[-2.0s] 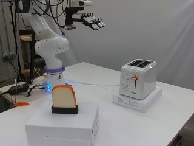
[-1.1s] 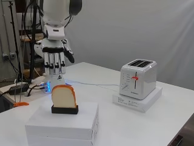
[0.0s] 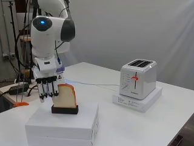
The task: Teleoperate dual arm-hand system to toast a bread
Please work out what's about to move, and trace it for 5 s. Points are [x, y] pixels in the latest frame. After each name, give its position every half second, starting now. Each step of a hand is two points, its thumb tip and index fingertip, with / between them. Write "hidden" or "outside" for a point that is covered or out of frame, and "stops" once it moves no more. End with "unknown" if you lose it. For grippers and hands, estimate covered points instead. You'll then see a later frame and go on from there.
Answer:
slice of bread: [64, 97] [68, 94] [67, 95] [67, 95] [74, 87] [99, 63] [119, 51] [132, 54] [144, 57] [142, 55] [141, 54]
five-fingered robot hand: [57, 91]/[56, 96] [76, 70]/[82, 73] [90, 61]/[85, 75] [79, 71]/[75, 86] [76, 75]/[75, 82] [95, 56]/[96, 57] [114, 47]/[117, 47] [128, 53]/[132, 52] [142, 59]/[147, 57] [141, 59]/[145, 56] [141, 58]/[145, 55]

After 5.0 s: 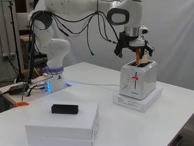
slice of bread: [141, 54] [144, 53] [145, 53] [145, 58] [143, 66] stops
five-fingered robot hand: [141, 58]/[145, 55] [144, 58]/[147, 55] [144, 58]/[148, 54] [145, 61]/[149, 57] [161, 52]/[162, 49] [150, 64]/[154, 60] [139, 76]/[146, 71] [128, 89]/[138, 83] [127, 89]/[140, 84] [126, 90]/[143, 85] [129, 87]/[147, 81]

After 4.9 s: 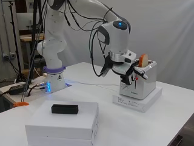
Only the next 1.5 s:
slice of bread: [144, 66] [144, 68] [144, 72] [144, 73]
red toaster lever: [135, 78] [135, 81] [135, 86] [135, 87]
five-fingered robot hand: [129, 84]/[147, 78] [128, 98]/[146, 92] [130, 99]/[146, 94] [135, 48]/[144, 42]

